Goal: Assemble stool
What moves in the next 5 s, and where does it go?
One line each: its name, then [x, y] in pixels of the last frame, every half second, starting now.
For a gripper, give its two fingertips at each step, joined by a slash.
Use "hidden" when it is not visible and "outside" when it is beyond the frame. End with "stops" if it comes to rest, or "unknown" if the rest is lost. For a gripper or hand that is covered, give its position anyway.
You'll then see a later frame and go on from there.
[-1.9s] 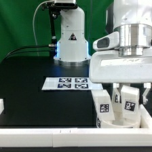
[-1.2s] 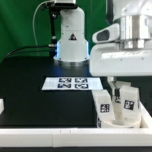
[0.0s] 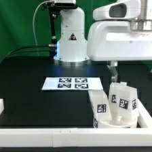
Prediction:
white stool leg: [127, 105] [127, 105] [127, 105] [129, 106] [131, 106] [134, 107] [137, 108] [137, 109] stops
white stool leg: [101, 107] [101, 107] [101, 107] [101, 107] [102, 107] stops
white stool leg: [117, 99] [117, 99] [117, 99] [119, 100] [123, 100] [125, 101] [125, 101] stops
round white stool seat: [115, 122] [115, 122] [115, 122] [116, 122] [118, 122] [121, 121] stops
gripper: [120, 82]/[148, 81] [123, 91]/[143, 87] [120, 97]/[136, 92] [122, 95]/[134, 93] [125, 95]/[141, 97] [126, 95]/[141, 98] [133, 95]/[140, 99] [139, 96]/[137, 100] [133, 88]/[150, 94] [128, 89]/outside [126, 92]/outside

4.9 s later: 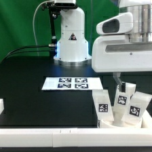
white stool leg: [136, 109] [136, 109] [136, 109] [136, 109] [135, 110] [134, 110] [132, 109] [131, 109] [130, 109] stops
white stool leg: [124, 100] [124, 100] [124, 100] [124, 100] [128, 101] [123, 100] stops
gripper: [127, 92]/outside [132, 97]/outside [128, 100]/[146, 94] [132, 106]/[143, 101] [129, 105]/[142, 104] [128, 103]/[144, 106] [128, 102]/[138, 107] [130, 102]/[133, 107] [136, 101]/[133, 107] [134, 86]/[149, 94] [126, 86]/outside

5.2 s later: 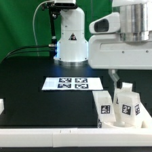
white stool leg: [130, 109] [130, 109] [130, 109] [129, 109] [129, 109] [132, 109] [134, 109] [136, 110] [136, 110] stops
white stool leg: [104, 108] [104, 108] [105, 108] [105, 108] [101, 106] [103, 107] stops
gripper: [122, 88]/outside [118, 92]/[149, 90] [121, 96]/[143, 90] [122, 109]/[141, 102] [125, 107]/[138, 105] [125, 105]/[141, 107] [125, 105]/[140, 108] [128, 103]/[135, 109] [134, 103]/[132, 109] [135, 95]/[142, 107] [131, 90]/outside

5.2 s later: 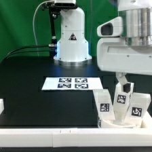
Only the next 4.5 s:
white stool leg: [137, 110] [137, 110] [137, 110] [137, 110] [136, 110] [133, 111] [128, 112] [118, 112] [110, 110] [106, 109]
white stool leg: [104, 106] [104, 106] [104, 106] [104, 106] [104, 106] [103, 104] [105, 102] [108, 100] [115, 100] [120, 101]
white stool leg: [123, 100] [123, 100] [123, 100] [123, 100] [123, 100] [127, 101] [132, 102] [138, 105] [138, 108] [138, 110]
gripper: [129, 92]/outside [127, 96]/outside [132, 98]/outside [137, 101]/[145, 92] [133, 108]/[137, 99] [129, 106]/[138, 102] [123, 105]/[138, 104] [112, 103]/[128, 106] [106, 102]/[116, 107] [105, 99]/[108, 104]

